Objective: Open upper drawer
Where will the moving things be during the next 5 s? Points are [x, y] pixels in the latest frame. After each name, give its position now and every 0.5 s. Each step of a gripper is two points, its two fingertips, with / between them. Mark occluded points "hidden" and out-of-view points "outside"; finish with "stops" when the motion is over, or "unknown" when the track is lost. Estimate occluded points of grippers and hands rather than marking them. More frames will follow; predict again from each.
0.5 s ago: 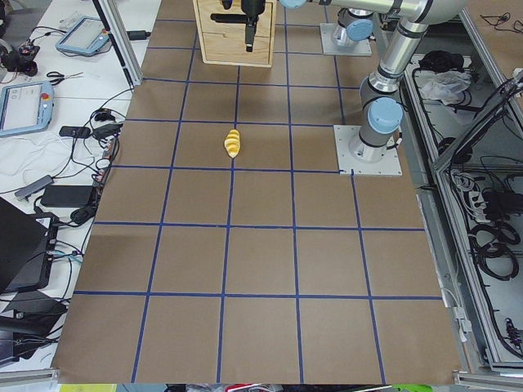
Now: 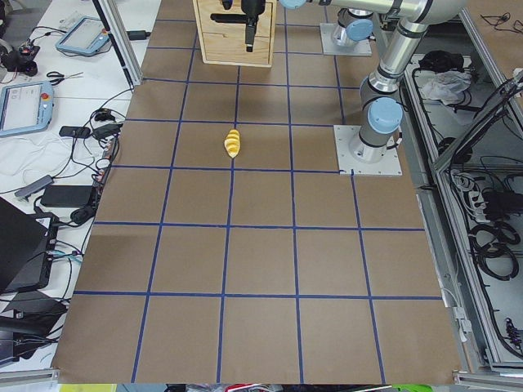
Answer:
robot gripper: [249, 51]/[249, 47] [247, 53]/[247, 49] [245, 54]/[245, 50] [240, 53]/[240, 49] [232, 46]/[232, 43] [233, 43]/[233, 40] [235, 41]/[235, 37] [236, 40]/[236, 37] [236, 43]/[236, 40] [237, 46]/[237, 42] [236, 51]/[236, 48]

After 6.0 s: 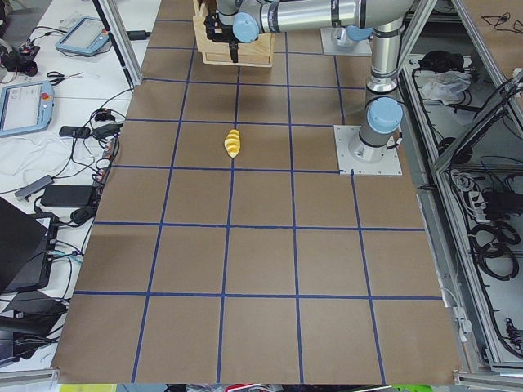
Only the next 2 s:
black drawer handle: [231, 38] [231, 47] [232, 54] [235, 61] [261, 99]

